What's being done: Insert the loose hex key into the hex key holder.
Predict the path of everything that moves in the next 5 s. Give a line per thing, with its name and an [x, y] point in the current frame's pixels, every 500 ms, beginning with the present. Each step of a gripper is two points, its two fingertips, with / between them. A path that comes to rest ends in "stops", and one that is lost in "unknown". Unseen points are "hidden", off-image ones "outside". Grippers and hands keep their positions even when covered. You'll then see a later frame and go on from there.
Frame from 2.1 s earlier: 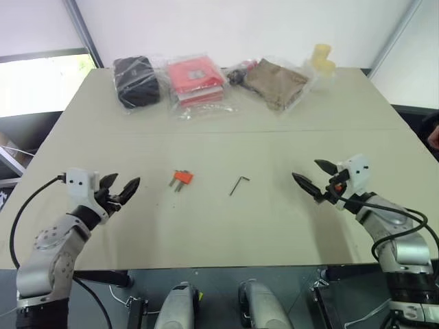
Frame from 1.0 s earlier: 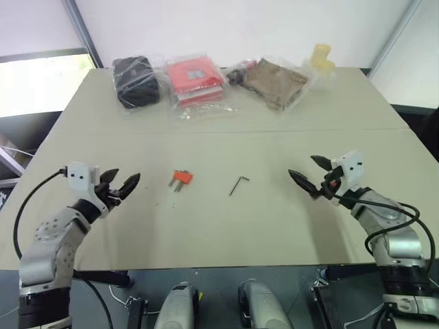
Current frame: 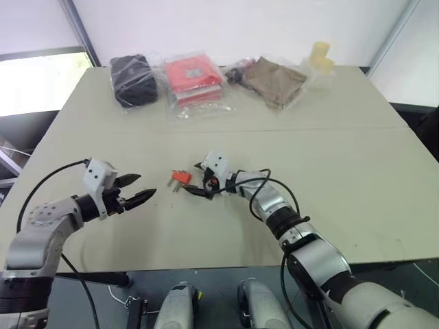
orange hex key holder: [180, 179] [176, 178] [172, 178] [171, 178] [170, 178] [168, 179] [166, 179] stops
left gripper: [141, 175]/[156, 189] [139, 175]/[156, 188] [139, 175]/[156, 187] [139, 175]/[157, 187] [140, 175]/[157, 187] [141, 177]/[158, 188] [141, 178]/[158, 189] [144, 176]/[162, 187] stops
right gripper: [194, 165]/[182, 186] [190, 170]/[180, 185] [185, 178]/[181, 181] [179, 184]/[174, 190] [182, 168]/[172, 197] [180, 167]/[170, 194] [177, 167]/[167, 192] [171, 169]/[163, 194] [179, 168]/[168, 191] [176, 170]/[167, 191] [172, 175]/[166, 189]

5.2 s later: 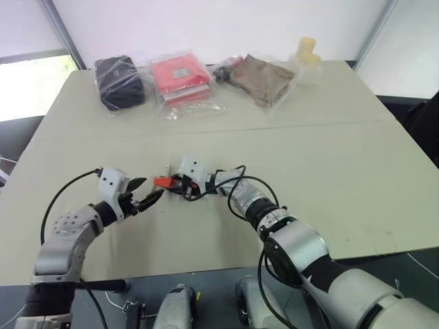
orange hex key holder: [163, 182] [165, 172] [169, 159] [174, 147] [181, 142] [186, 138] [189, 135] [190, 136] [188, 137] [189, 146] [193, 152]
left gripper: [147, 178]/[164, 189] [149, 174]/[165, 186] [151, 170]/[167, 182] [153, 167]/[169, 179] [166, 148]/[179, 162] [178, 135]/[190, 150] [188, 124]/[199, 141] [190, 128]/[200, 139] [189, 130]/[198, 137] [190, 138]/[199, 145] [193, 145]/[203, 152]
right gripper: [171, 177]/[165, 188] [173, 169]/[168, 174] [176, 161]/[172, 158] [180, 153]/[176, 141] [188, 149]/[184, 136] [194, 145]/[190, 132] [198, 142]/[195, 128] [198, 142]/[194, 129] [209, 148]/[208, 125] [233, 165]/[226, 164] [240, 179]/[226, 195]

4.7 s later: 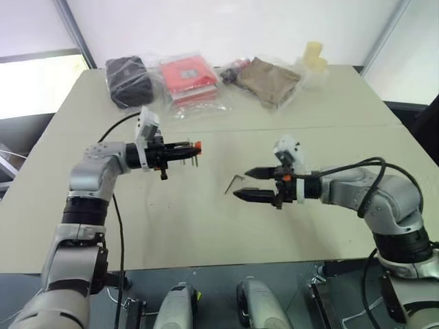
orange hex key holder: [191, 151] [194, 154] [192, 154] [195, 151] [186, 154] [206, 141] [218, 136] stops
metal L-shaped hex key: [233, 182] [233, 182] [227, 175] [217, 172] [235, 123] [232, 100] [228, 97] [227, 101] [226, 103] stops
left gripper: [191, 143]/[201, 150] [193, 146]/[204, 154] [191, 147]/[202, 154] [194, 144]/[205, 149] [186, 147]/[196, 152] [206, 133]/[216, 139] [217, 127]/[228, 134] [221, 125]/[232, 131] stops
right gripper: [244, 173]/[233, 193] [237, 183]/[222, 196] [226, 169]/[211, 182] [215, 171]/[214, 175] [232, 118]/[229, 119] [230, 90]/[228, 91] [226, 86]/[224, 87] [225, 88]/[222, 90] [224, 90]/[221, 91] stops

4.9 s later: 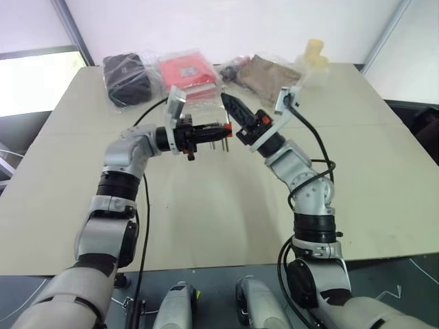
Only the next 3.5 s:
orange hex key holder: [220, 134] [220, 135] [222, 135] [222, 134] [220, 138] [210, 150] [199, 165] [188, 180]
metal L-shaped hex key: [226, 106] [226, 105] [227, 105] [230, 103] [228, 117] [217, 138] [205, 159] [192, 181]
left gripper: [220, 125]/[231, 132] [220, 126]/[231, 132] [222, 126]/[233, 131] [222, 125]/[233, 130] [220, 128]/[231, 135] [211, 142]/[221, 147] [201, 158]/[210, 162] [190, 173]/[198, 177]
right gripper: [224, 93]/[221, 94] [224, 92]/[221, 93] [225, 93]/[223, 94] [231, 93]/[228, 94] [228, 105]/[225, 107] [234, 124]/[230, 132] [242, 144]/[236, 161] [250, 164]/[243, 189]

